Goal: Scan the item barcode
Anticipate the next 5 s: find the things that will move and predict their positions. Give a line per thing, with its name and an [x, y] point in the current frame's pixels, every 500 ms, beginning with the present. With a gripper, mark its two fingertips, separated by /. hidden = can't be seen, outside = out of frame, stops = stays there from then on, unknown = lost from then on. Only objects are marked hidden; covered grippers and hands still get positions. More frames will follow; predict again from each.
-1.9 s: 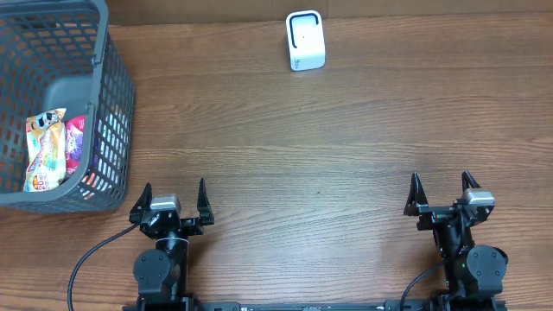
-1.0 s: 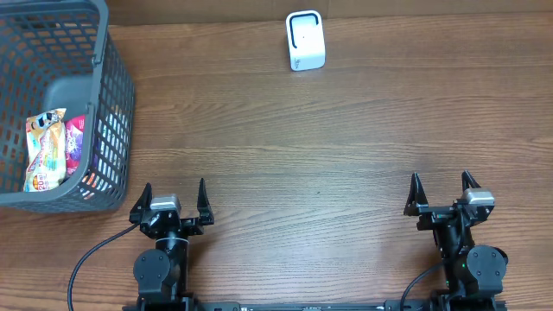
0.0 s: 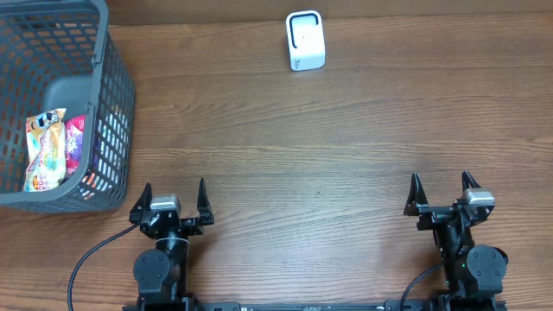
pink and purple pack: [79, 145] [79, 145] [79, 145] [79, 145] [79, 145] [79, 145] [79, 145] [79, 145] [79, 145] [77, 141] [70, 130]
robot's left gripper: [152, 184]/[198, 180] [151, 184]/[198, 180] [211, 179]/[242, 196] [154, 164]/[209, 177] [28, 37]/[101, 26] outside outside/[46, 109] [20, 152]/[67, 137] [54, 155]/[66, 152] [55, 147]/[55, 147] [5, 81]/[5, 81]

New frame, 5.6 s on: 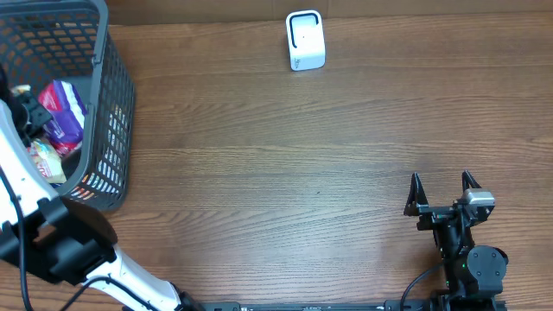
yellow printed packet: [33, 136] [39, 141] [46, 147] [51, 152] [50, 153] [50, 154] [50, 153] [50, 153] [49, 154] [42, 145] [23, 119]
pink and purple pack: [61, 117] [67, 125] [75, 136] [80, 144] stops
robot's left gripper: [35, 137]/[35, 137] [37, 140]/[38, 139] [40, 142]/[40, 142] [47, 158]/[62, 147] [54, 166]/[67, 158] [48, 157]/[48, 157] [2, 89]/[8, 84] [36, 164]/[71, 138] [36, 179]/[56, 163] [48, 184]/[64, 170] [44, 168]/[44, 168]

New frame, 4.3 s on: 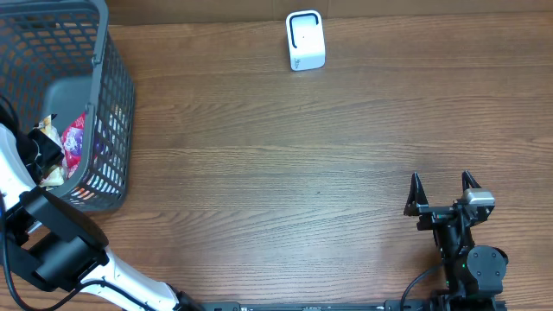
yellow printed packet: [48, 154] [29, 128] [10, 102] [158, 75] [283, 103] [292, 141] [293, 146] stops
robot's left gripper: [40, 180]/[56, 165] [60, 182]/[60, 182] [21, 111]/[21, 111] [159, 37]/[159, 37] [279, 123]/[279, 123] [267, 126]/[293, 130] [110, 49]/[166, 30] [4, 129]/[44, 89] [23, 138]/[59, 101] [18, 155]/[51, 117] [40, 172]/[69, 136]

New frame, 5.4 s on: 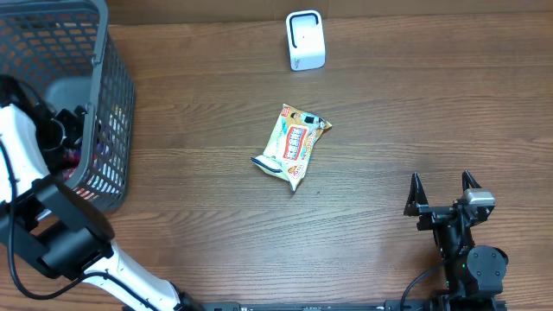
pink and purple pack: [80, 145] [77, 143] [70, 139] [31, 96] [100, 89] [199, 93] [216, 119] [234, 144] stops
robot's left gripper: [75, 161]/[102, 131] [82, 163]/[103, 144] [83, 154]/[83, 154] [40, 106]/[40, 106] [69, 80]/[70, 80] [198, 111]/[198, 111] [218, 135]/[236, 133] [200, 96]/[241, 92] [12, 86]/[68, 53] [10, 142]/[42, 106] [59, 149]/[83, 124]

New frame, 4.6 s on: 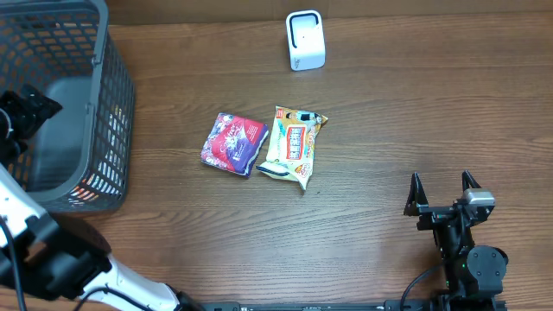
white tube with gold cap: hidden hidden hidden hidden [73, 119] [53, 81] [64, 47] [165, 49] [234, 71] [253, 100] [273, 129]
robot's left gripper: [26, 143]/[56, 109] [70, 152]/[94, 128] [96, 153]/[123, 136] [102, 167]/[122, 155] [101, 162]/[102, 161] [56, 76]/[57, 75] [54, 43]/[55, 42] [192, 47]/[194, 47] [280, 85]/[281, 85] [286, 124]/[288, 125] [274, 133]/[275, 133]

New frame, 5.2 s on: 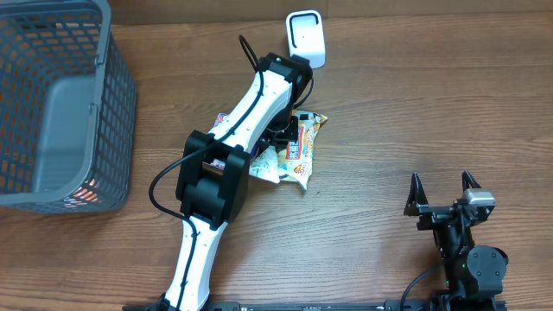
yellow printed packet: [293, 146] [304, 145] [309, 144] stops
robot's left gripper: [268, 148]/[274, 149] [289, 151]/[302, 152] [271, 87]/[314, 90] [30, 74]/[91, 43] [2, 133]/[33, 88] [35, 144]/[61, 107] [57, 169]/[81, 135] [68, 187]/[88, 155] [67, 191]/[82, 161] [84, 191]/[89, 180] [85, 189]/[85, 189]

